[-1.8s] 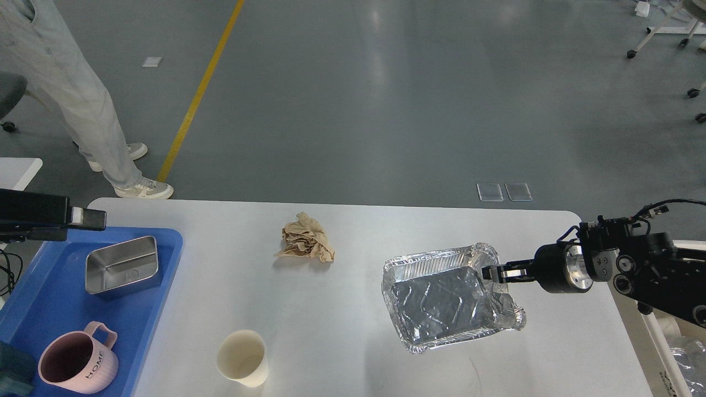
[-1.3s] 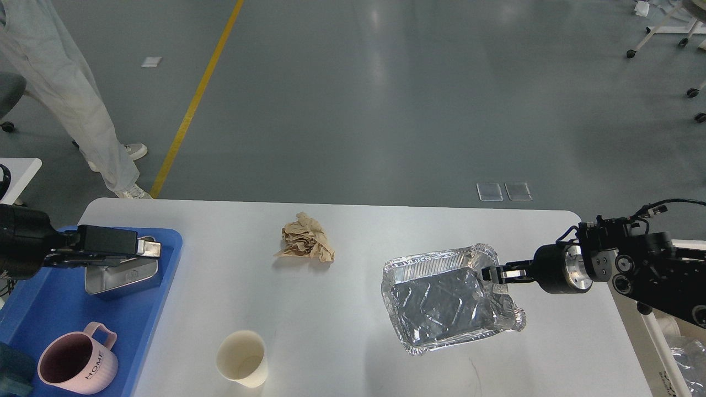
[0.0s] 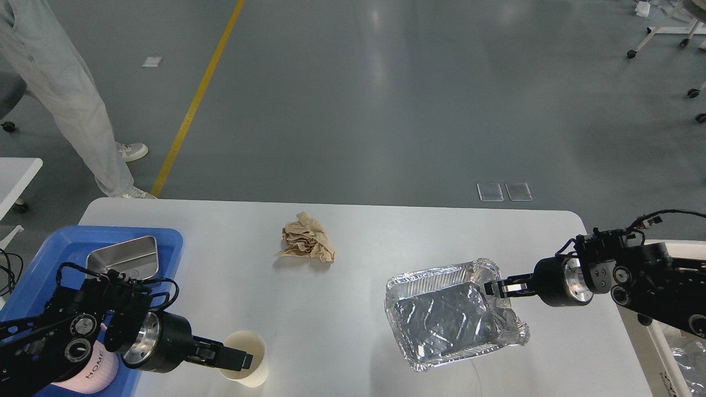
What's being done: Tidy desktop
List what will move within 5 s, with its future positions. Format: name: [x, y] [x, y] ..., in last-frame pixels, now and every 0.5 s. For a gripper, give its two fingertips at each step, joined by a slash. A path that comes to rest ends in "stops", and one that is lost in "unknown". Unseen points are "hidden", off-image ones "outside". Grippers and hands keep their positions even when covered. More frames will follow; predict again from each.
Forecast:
aluminium foil tray: [455, 314] [457, 315] [459, 315] [460, 315] [459, 315] [457, 313] [454, 311] [451, 311] [446, 312] [442, 310] [435, 311]
white paper cup: [244, 358] [245, 367] [245, 370] [227, 341] [176, 285] [149, 215] [124, 146] [139, 122] [247, 185] [333, 205] [394, 236]
robot's left gripper: [250, 354]/[217, 346] [241, 363]/[235, 361] [235, 364]/[235, 364] [221, 326]/[216, 326] [171, 297]/[168, 298] [119, 212]/[117, 213] [71, 88]/[68, 90] [123, 128]/[120, 129] [253, 195]/[251, 196] [330, 205]/[327, 205] [387, 216]/[383, 215]
robot's right gripper: [482, 286]/[482, 286] [484, 287]/[484, 287] [486, 289]/[486, 289] [489, 288]/[489, 288] [487, 289]/[487, 289] [483, 286]/[483, 286] [480, 283]/[480, 283] [478, 283]/[478, 283] [475, 286]/[475, 286] [469, 284]/[469, 284] [463, 285]/[463, 285]

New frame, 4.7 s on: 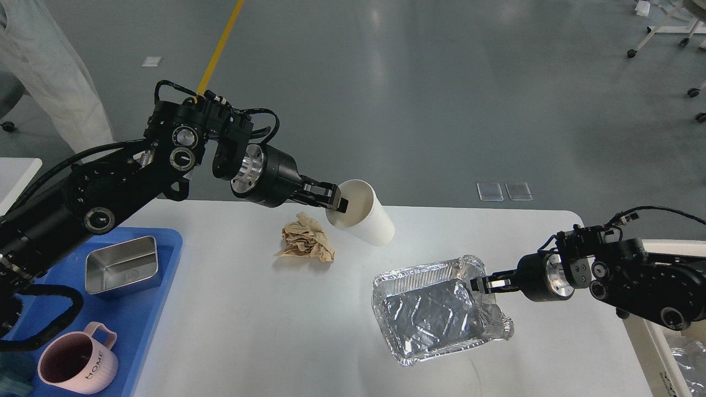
aluminium foil tray: [440, 310] [434, 309] [431, 302] [428, 300] [426, 302] [425, 302] [424, 303] [423, 301] [423, 300] [425, 298] [430, 297]
white paper cup: [361, 212] [408, 247] [423, 278] [430, 294] [435, 297] [437, 293] [443, 290] [444, 278] [445, 278] [458, 289] [470, 293]
robot's left gripper: [350, 202]/[347, 201] [407, 219]/[403, 218] [419, 275]/[416, 272] [416, 272]/[413, 269] [426, 278]/[422, 276] [426, 269]/[422, 267] [429, 270]/[428, 269] [434, 253]/[433, 252] [458, 256]/[429, 243] [481, 245]/[438, 234] [449, 164]/[407, 168]
robot's right gripper: [468, 284]/[468, 284] [463, 283]/[463, 283] [460, 270]/[460, 270] [456, 270]/[456, 270] [452, 270]/[452, 270] [452, 270]/[452, 270] [451, 268]/[451, 268] [451, 265]/[451, 265] [451, 264]/[451, 264] stops

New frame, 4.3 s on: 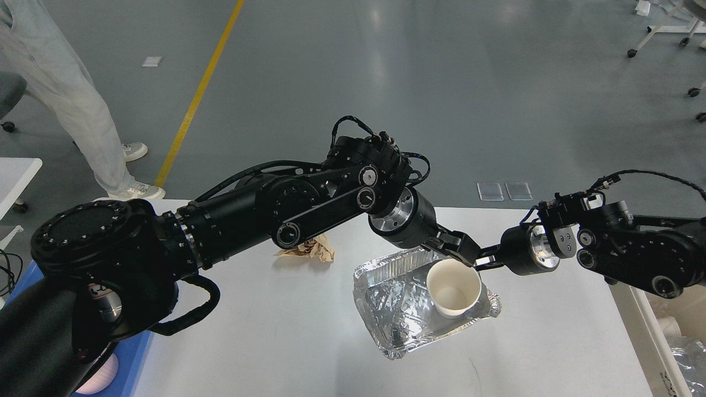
white paper cup: [453, 288] [466, 292] [478, 296] [480, 298] [475, 300] [468, 300] [464, 298] stops
robot's left gripper: [473, 256]/[432, 242] [471, 191]/[427, 189] [385, 110]/[348, 122] [305, 102]/[279, 129] [308, 120]/[284, 145] [243, 158]/[216, 174] [158, 171]/[128, 181] [109, 224]/[79, 235] [85, 242]/[56, 255] [114, 215]/[89, 228] [172, 181]/[149, 198]
robot's right gripper: [451, 263]/[451, 263] [454, 264]/[454, 264] [461, 264]/[461, 264] [466, 268]/[466, 268] [466, 270]/[466, 270] [460, 272]/[460, 272] [457, 270]/[457, 270] stops

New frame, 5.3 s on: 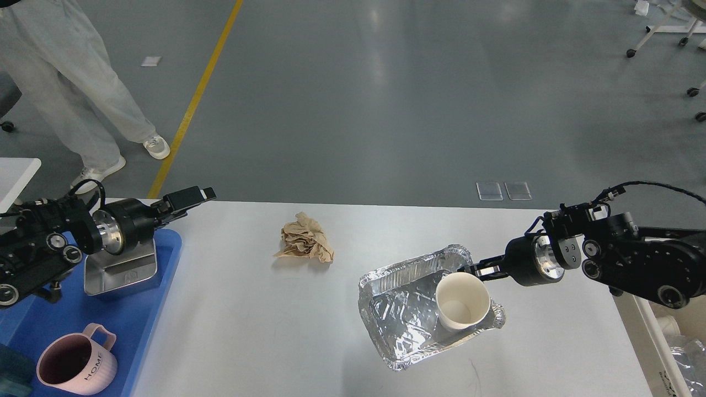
aluminium foil tray: [428, 307] [433, 306] [439, 304] [443, 300] [446, 297] [448, 295] [446, 295] [446, 296] [445, 295] [441, 293] [438, 291]
white paper cup: [462, 301] [466, 301] [472, 300] [476, 296] [479, 294] [482, 292] [479, 292] [479, 292] [479, 291] [475, 290] [471, 287]
crumpled brown paper: [307, 239] [307, 239] [307, 239] [308, 239] [314, 244] [324, 254] [299, 237] [259, 226] [223, 186] [244, 174] [304, 184]
robot's left gripper: [220, 193]/[192, 209] [288, 220]/[257, 232] [309, 231]/[284, 237] [295, 240]/[289, 241] [320, 253]/[320, 253] [323, 251]/[323, 251] [295, 221]/[295, 221] [256, 207]/[256, 207] [216, 162]/[216, 162] [203, 123]/[203, 123] [287, 147]/[287, 147]
robot's right gripper: [455, 274]/[455, 274] [458, 276]/[458, 276] [468, 273]/[468, 273] [471, 270]/[471, 270] [475, 268]/[475, 268] [476, 267]/[476, 267] [474, 267]/[474, 267] [473, 267]/[473, 267] [473, 265]/[473, 265] [469, 263]/[469, 263] [464, 261]/[464, 261]

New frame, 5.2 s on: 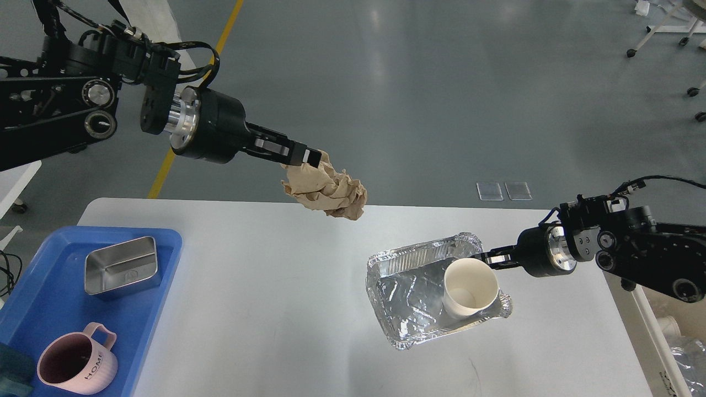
aluminium foil tray: [437, 290] [436, 287] [441, 282] [444, 277] [452, 274] [473, 273] [563, 246] [642, 240] [703, 275] [704, 293] [695, 341]
white paper cup: [470, 287] [469, 284] [474, 279] [481, 275] [494, 273] [519, 274] [599, 254] [672, 253] hidden hidden hidden
crumpled brown paper: [324, 187] [380, 217] [410, 254] [420, 266] [443, 280] [461, 279] [542, 248] [613, 237] [687, 282] [700, 292] [689, 344]
robot's left gripper: [314, 153]/[314, 153] [383, 185]/[383, 185] [414, 222]/[414, 222] [404, 226]/[399, 223] [413, 227]/[397, 214] [429, 167]/[398, 156] [403, 88]/[370, 96] [323, 33]/[305, 65] [300, 55]/[300, 94] [274, 68]/[298, 107] [274, 76]/[303, 113]
robot's right gripper: [464, 262]/[464, 262] [464, 259]/[464, 259] [469, 256]/[469, 256] [474, 250]/[474, 250] [474, 245]/[474, 245] [500, 248]/[500, 248] [593, 243]/[593, 243] [697, 265]/[697, 265] outside outside outside

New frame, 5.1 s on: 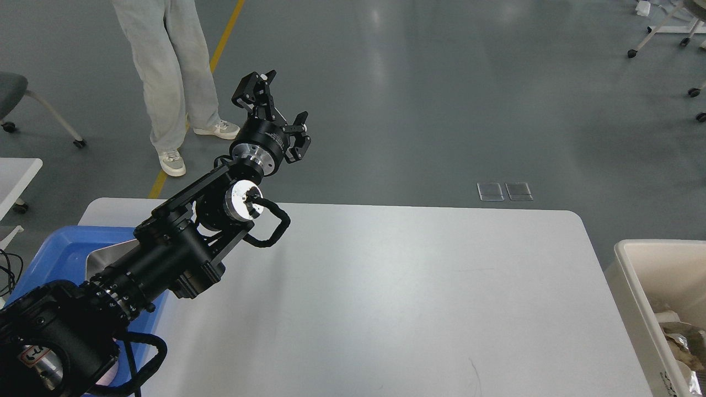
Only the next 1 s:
robot's left gripper: [275, 75]/[303, 112] [271, 72]/[301, 109] [241, 69]/[274, 105]

